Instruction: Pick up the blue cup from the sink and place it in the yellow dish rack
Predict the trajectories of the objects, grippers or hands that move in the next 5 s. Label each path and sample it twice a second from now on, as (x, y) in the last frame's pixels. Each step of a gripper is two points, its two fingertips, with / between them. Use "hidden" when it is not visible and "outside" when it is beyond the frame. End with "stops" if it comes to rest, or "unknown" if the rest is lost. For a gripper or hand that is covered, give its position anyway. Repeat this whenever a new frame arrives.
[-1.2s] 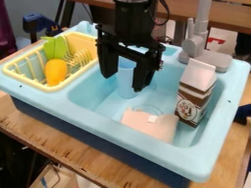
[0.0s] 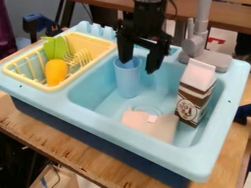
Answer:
blue cup: (128, 77) (130, 73) (133, 77) (111, 53) (89, 30) (77, 26) (76, 33) (82, 38) (87, 41) (91, 44) (93, 43)
black robot gripper: (125, 62)/(151, 73) (133, 72)/(154, 82) (138, 77)/(144, 79) (116, 53)/(122, 56) (94, 29)/(100, 32) (81, 24)/(86, 26) (80, 31)/(85, 34) (87, 37)/(92, 39) (93, 40)/(98, 42) (98, 42)/(103, 45) (95, 41)/(110, 47)

